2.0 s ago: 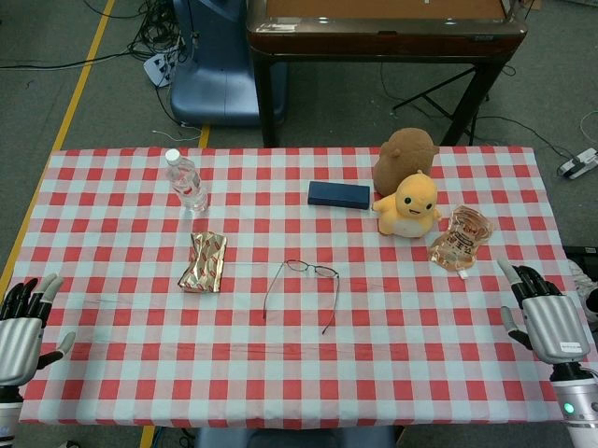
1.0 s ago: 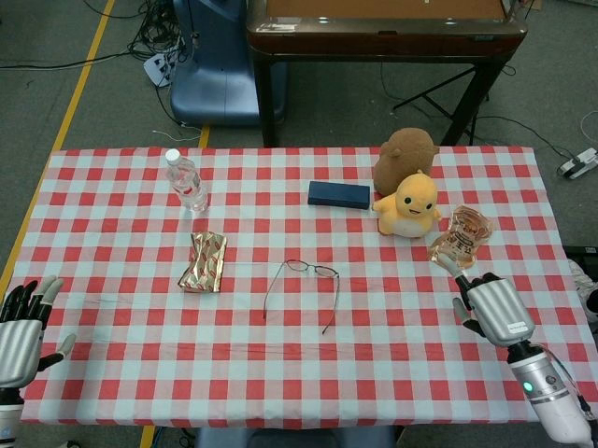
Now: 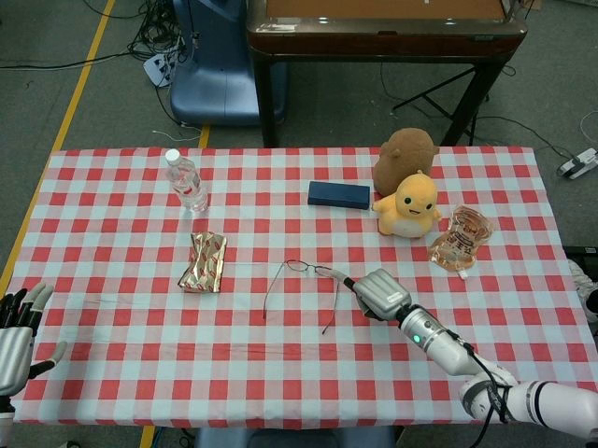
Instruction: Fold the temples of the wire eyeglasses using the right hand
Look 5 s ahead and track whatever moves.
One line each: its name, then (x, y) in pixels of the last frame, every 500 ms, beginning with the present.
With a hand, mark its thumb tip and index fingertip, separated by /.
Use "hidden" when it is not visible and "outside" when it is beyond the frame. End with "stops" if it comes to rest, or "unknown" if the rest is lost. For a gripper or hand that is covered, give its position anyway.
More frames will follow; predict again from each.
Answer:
wire eyeglasses: (305, 285) (305, 285) (308, 268) (312, 256) (312, 255) (313, 258) (318, 266) (320, 278) (320, 281) stops
right hand: (359, 299)/(324, 272) (356, 297)/(325, 272) (354, 289)/(330, 262) (360, 285)/(337, 258) (365, 288)/(342, 260) (350, 302)/(326, 275) (341, 316)/(314, 290) (353, 313)/(323, 285) (394, 286)/(368, 251) (388, 268)/(364, 237) (367, 280)/(340, 254)

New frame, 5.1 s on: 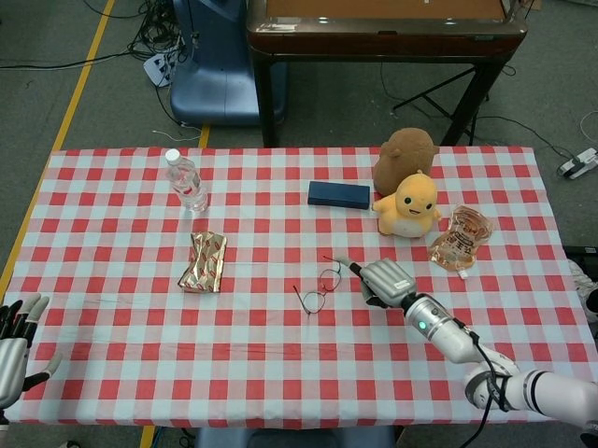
right hand: (363, 284)/(335, 259) (348, 306)/(320, 281) (344, 314)/(317, 287) (341, 310)/(312, 281) (338, 300)/(305, 269) (329, 322)/(292, 293) (330, 326)/(298, 300) (339, 318)/(310, 291) (346, 314)/(319, 285) (349, 311)/(322, 283) (394, 288)/(369, 256)

